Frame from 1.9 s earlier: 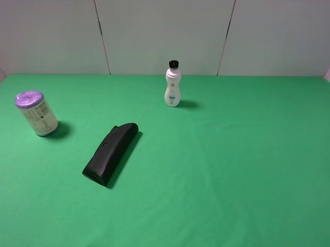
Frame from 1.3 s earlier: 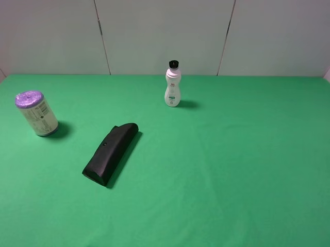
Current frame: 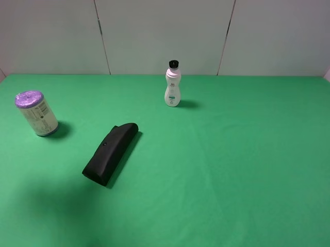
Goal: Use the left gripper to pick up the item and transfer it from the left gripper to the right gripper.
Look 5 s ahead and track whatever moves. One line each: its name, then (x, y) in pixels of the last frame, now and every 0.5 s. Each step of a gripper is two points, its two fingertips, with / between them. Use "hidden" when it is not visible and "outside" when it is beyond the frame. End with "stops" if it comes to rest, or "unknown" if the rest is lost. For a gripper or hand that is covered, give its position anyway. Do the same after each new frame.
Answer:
purple bag roll with white label: (37, 113) (37, 113) (37, 113) (37, 113) (37, 113) (37, 113) (40, 108) (67, 98) (119, 93) (163, 82) (178, 72)
left gripper: outside outside (29, 111)/(0, 112) (44, 104)/(3, 106) (54, 110)/(15, 112) (48, 110)/(20, 110) (50, 103)/(22, 105) (75, 90)/(48, 96) (126, 82)/(100, 91) (167, 66)/(142, 83) (179, 53)/(156, 76)

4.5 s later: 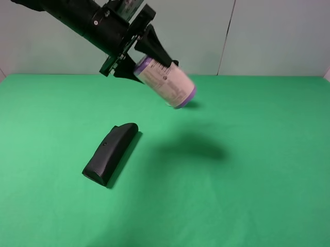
purple bag roll with white label: (165, 82) (179, 71) (186, 65) (190, 60) (194, 52) (201, 57) (200, 56) (199, 56) stops
left gripper: (169, 66)/(144, 83) (180, 52)/(156, 75) (186, 44)/(162, 71) (188, 38)/(166, 67) (192, 29)/(170, 61) (199, 33)/(175, 64) (199, 33)/(175, 64) (199, 32)/(175, 63) (197, 28)/(171, 66) (192, 23)/(165, 69) (157, 3)/(129, 48)
right gripper: outside (319, 102)/(323, 100) (286, 83)/(290, 83) (244, 65)/(249, 66) (228, 57)/(233, 59) (207, 43)/(216, 50) (192, 65)/(202, 61) (193, 69)/(201, 63) (193, 70)/(201, 64) (193, 73)/(201, 65) (193, 74)/(201, 65)

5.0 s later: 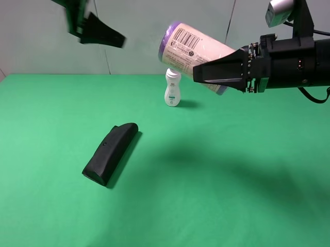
purple bag roll with white label: (197, 58) (197, 58) (197, 58) (197, 60) (198, 63) (204, 75) (226, 97) (230, 115) (230, 128) (230, 138) (231, 137)
left gripper: (152, 0)/(124, 44) (54, 13)/(16, 38) outside outside outside outside outside outside outside outside outside
right gripper: (193, 74)/(201, 65) (193, 74)/(201, 65) (193, 74)/(201, 65) (193, 75)/(201, 67) (194, 78)/(201, 69) (199, 89)/(207, 80) (218, 112)/(226, 101) (222, 127)/(231, 117) (221, 138)/(232, 128) (217, 140)/(235, 125) (221, 129)/(239, 115)

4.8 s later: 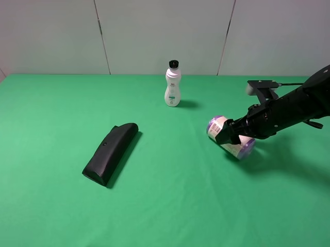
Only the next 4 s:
right gripper: (217, 140)/(235, 126) (230, 114)/(247, 101) (282, 113)/(295, 101) (320, 112)/(329, 100) outside outside outside outside outside

